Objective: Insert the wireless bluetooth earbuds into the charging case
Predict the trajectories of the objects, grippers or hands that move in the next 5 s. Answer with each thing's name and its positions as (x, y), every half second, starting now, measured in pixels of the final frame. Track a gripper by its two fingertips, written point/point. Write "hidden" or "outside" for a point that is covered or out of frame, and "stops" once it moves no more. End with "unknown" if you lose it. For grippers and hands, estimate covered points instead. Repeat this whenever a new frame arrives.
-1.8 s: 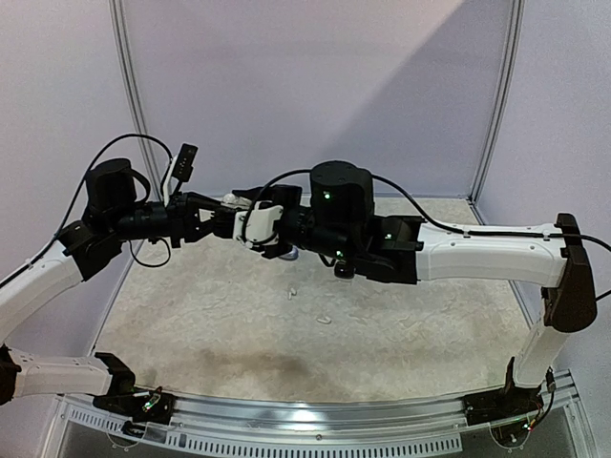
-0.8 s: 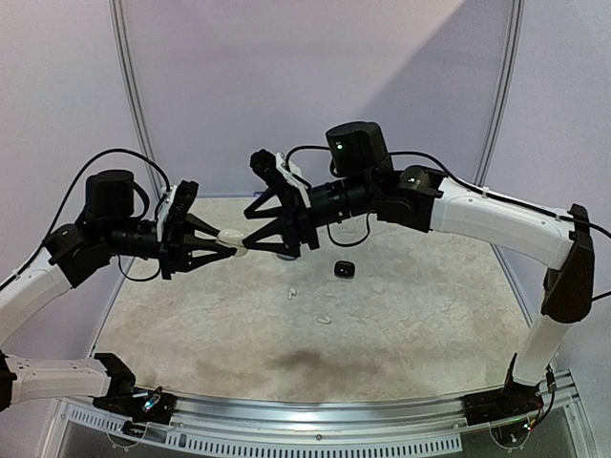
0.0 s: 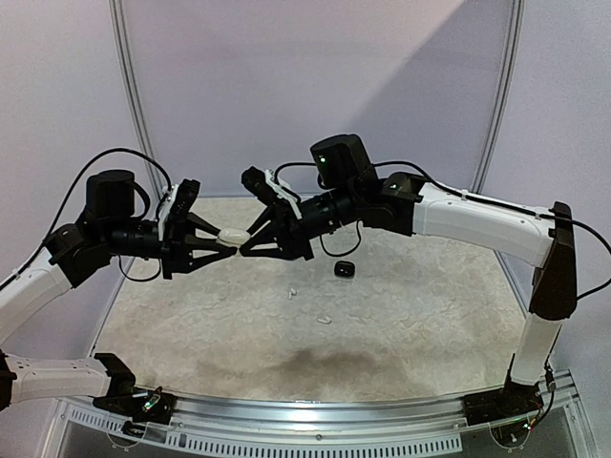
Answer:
white charging case: (234, 240) (243, 249) (243, 250) (243, 250) (243, 250) (243, 255) (245, 261) (245, 254) (237, 246) (229, 242) (229, 242)
robot's left gripper: (231, 240)/(231, 252) (233, 246)/(233, 268) (239, 250)/(239, 265) (241, 252)/(241, 265) (242, 253)/(242, 262) (242, 260)/(242, 270) (242, 267)/(242, 277) (244, 264)/(245, 272) (232, 257)/(236, 262) (226, 252)/(231, 257) (228, 253)/(233, 258)
robot's right gripper: (242, 252)/(242, 244) (253, 258)/(253, 249) (254, 261)/(253, 250) (252, 258)/(252, 248) (250, 260)/(251, 237) (248, 252)/(251, 230) (249, 249)/(254, 227) (243, 228)/(252, 205) (302, 214)/(326, 212) (308, 288)/(315, 286) (311, 308)/(314, 308)

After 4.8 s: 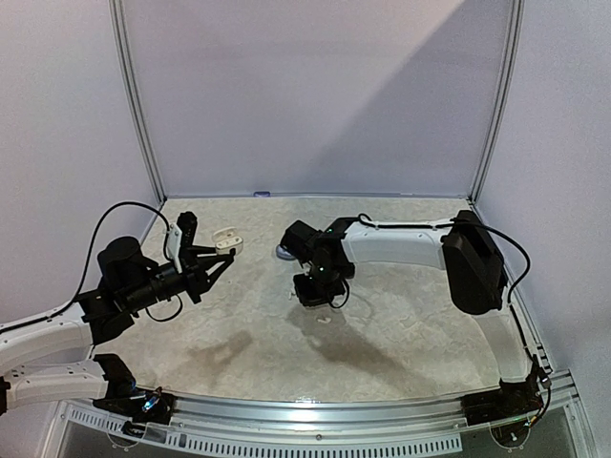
robot's right gripper: (311, 304)/(314, 303) (311, 312)/(313, 311) (318, 320)/(320, 319) (330, 326)/(331, 326) (309, 305)/(327, 300) (315, 311)/(338, 303) (321, 319)/(336, 312) (324, 318)/(335, 313) (327, 318)/(336, 314) (330, 318)/(336, 315) (311, 266)/(317, 262)

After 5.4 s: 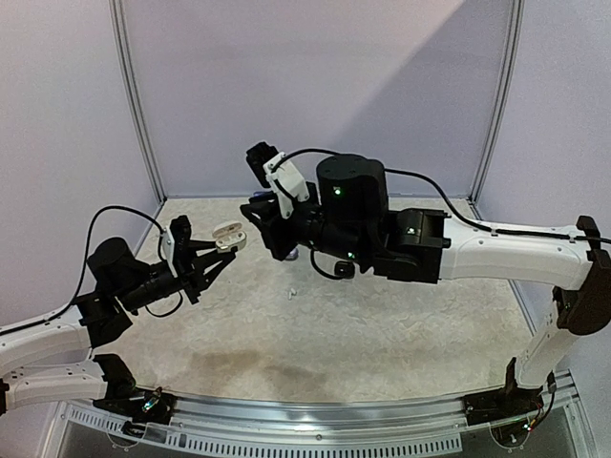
robot's left gripper: (229, 245)/(233, 253) (228, 243)/(232, 250) (228, 242)/(232, 249) (229, 243)/(233, 250) (229, 243)/(233, 250) (229, 244)/(233, 251) (229, 243)/(233, 251) (226, 240)/(230, 246) (220, 238)/(226, 243) stops
robot's right gripper: (243, 209)/(249, 203) (224, 215)/(230, 208) (230, 223)/(236, 215) (232, 221)/(238, 213) (231, 224)/(237, 216) (230, 228)/(237, 218) (229, 232)/(238, 218) (220, 213)/(240, 191) (284, 179)/(315, 180) (279, 275)/(304, 269) (288, 286)/(298, 283)

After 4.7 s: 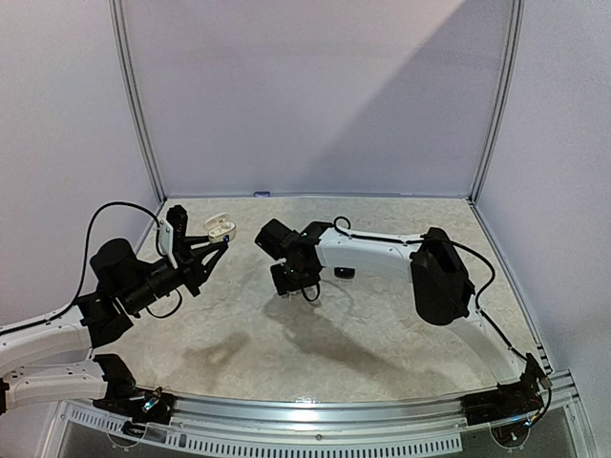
white earbud: (291, 293) (291, 293) hidden hidden (305, 306) (305, 306) (306, 306) (308, 306) (309, 306) (310, 306) hidden
robot's right gripper: (283, 285)/(302, 280) (290, 288)/(296, 286) (290, 298)/(298, 294) (299, 307)/(311, 300) (300, 311)/(316, 301) (288, 290)/(309, 286) (301, 303)/(312, 300) (303, 303)/(310, 301) (304, 304)/(313, 301) (306, 304)/(313, 302) (301, 287)/(306, 286)

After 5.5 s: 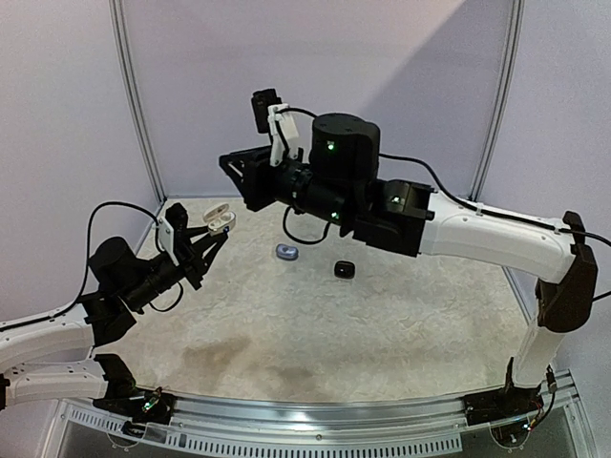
white charging case: (220, 219) (216, 217) (214, 215) (214, 214) (213, 213) (213, 212) (214, 215) (215, 217) (219, 228) (225, 242) (231, 256)
robot's left gripper: (219, 227)/(225, 234) (217, 222)/(223, 229) (216, 222)/(222, 228) (216, 221)/(222, 227) (215, 221)/(221, 227) (214, 221)/(221, 226) (215, 223)/(221, 228) (218, 227)/(224, 232) (221, 232)/(227, 237) (225, 240)/(230, 247) (230, 250)/(233, 259)
robot's right gripper: (224, 161)/(231, 159) (202, 196)/(208, 193) (204, 201)/(210, 197) (205, 206)/(211, 202) (204, 209)/(210, 205) (203, 212)/(213, 206) (205, 214)/(215, 207) (204, 221)/(217, 211) (201, 223)/(220, 207) (209, 212)/(228, 193) (219, 231)/(239, 220)

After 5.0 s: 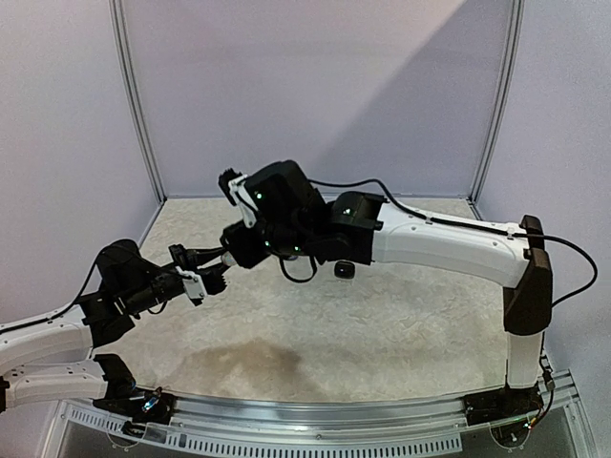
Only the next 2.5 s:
white charging case: (232, 258) (250, 263) (277, 269) (292, 282) (290, 293) (289, 292)
robot's left gripper: (229, 250)/(233, 259) (234, 261)/(237, 270) (278, 271)/(282, 275) (285, 295)/(289, 294) (272, 294)/(296, 286) (207, 239)/(235, 238)
robot's right gripper: (223, 240)/(242, 229) (275, 250)/(300, 241) (387, 273)/(426, 279) (393, 279)/(430, 287) (391, 275)/(427, 282) (443, 240)/(475, 254)

